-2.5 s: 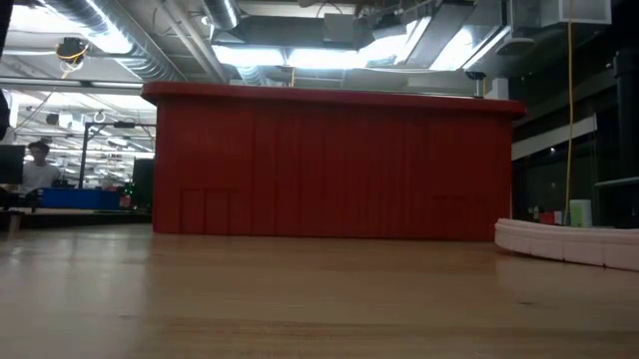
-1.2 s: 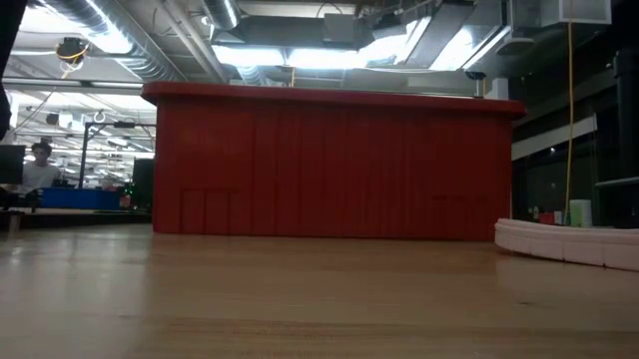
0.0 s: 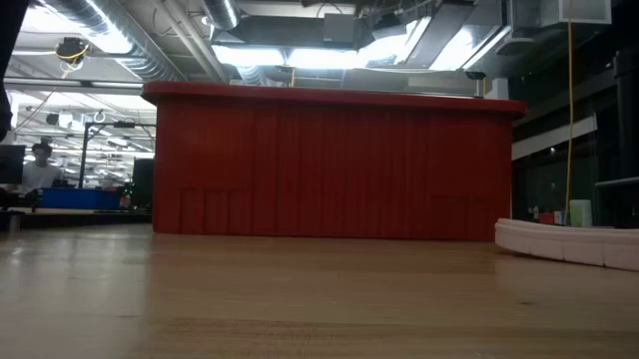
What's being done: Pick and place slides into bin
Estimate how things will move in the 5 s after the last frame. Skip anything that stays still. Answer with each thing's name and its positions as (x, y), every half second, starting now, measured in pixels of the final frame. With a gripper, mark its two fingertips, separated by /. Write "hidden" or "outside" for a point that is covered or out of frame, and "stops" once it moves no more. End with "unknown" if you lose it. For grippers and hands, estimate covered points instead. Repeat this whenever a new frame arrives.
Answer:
pink slide sandal: hidden (321, 2) (310, 6) (310, 17) (323, 41) (326, 72) (326, 98) hidden hidden hidden hidden
robot's left gripper: outside outside outside (301, 9)/(301, 9) (314, 47)/(314, 47) (316, 77)/(316, 77) (317, 98)/(317, 99) (314, 114)/(314, 114) (308, 121)/(308, 122) (308, 153)/(308, 153) (303, 172)/(303, 172)
robot's right gripper: outside outside outside outside outside outside outside (433, 15)/(433, 15) (434, 26)/(434, 26) stops

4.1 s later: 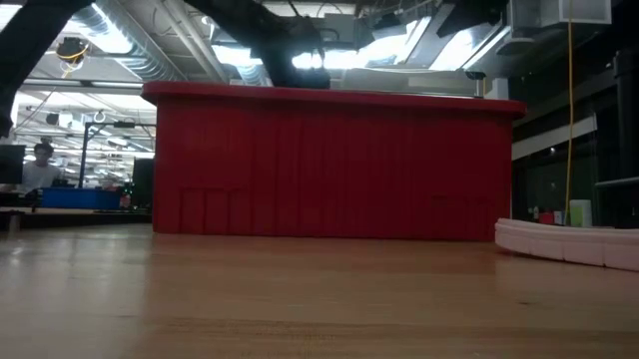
robot's left gripper: (309, 128)/(309, 129) (309, 155)/(309, 155) (303, 175)/(303, 175) (303, 180)/(303, 180) (304, 188)/(304, 188) (305, 189)/(305, 190) (304, 189)/(305, 194) (312, 180)/(313, 187) (316, 168)/(316, 175) (320, 111)/(321, 117) (305, 47)/(305, 48)
robot's right gripper: (434, 27)/(434, 27) (435, 28)/(435, 28) (434, 28)/(434, 28) (434, 27)/(434, 27) (434, 27)/(434, 27) (434, 28)/(434, 28) (426, 41)/(426, 41) (424, 39)/(424, 39) (424, 39)/(424, 39) (423, 38)/(424, 38) (418, 1)/(418, 2)

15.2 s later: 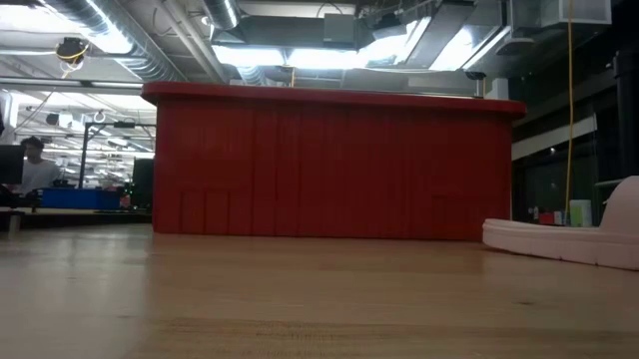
pink slide sandal: (594, 235) (589, 233) (586, 232) (587, 199) (537, 102) (482, 21) (407, 8) hidden hidden hidden hidden

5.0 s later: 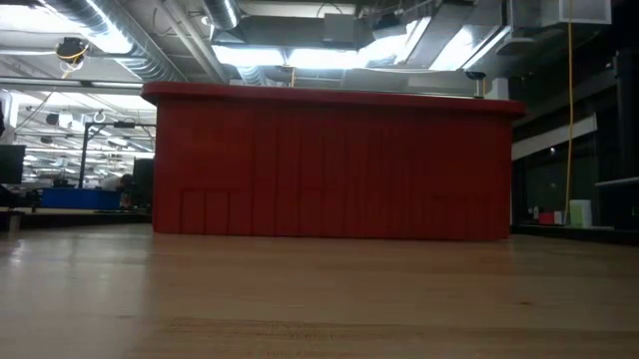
pink slide sandal: hidden hidden hidden (300, 0) (289, 12) (278, 38) (262, 82) hidden hidden hidden hidden
robot's left gripper: outside outside outside outside outside (274, 20)/(274, 20) (263, 68)/(263, 68) (255, 103)/(255, 103) (247, 137)/(247, 137) (245, 151)/(246, 151) (252, 174)/(252, 174)
robot's right gripper: outside outside outside outside outside (383, 17)/(383, 17) (374, 47)/(374, 47) (377, 52)/(377, 52) stops

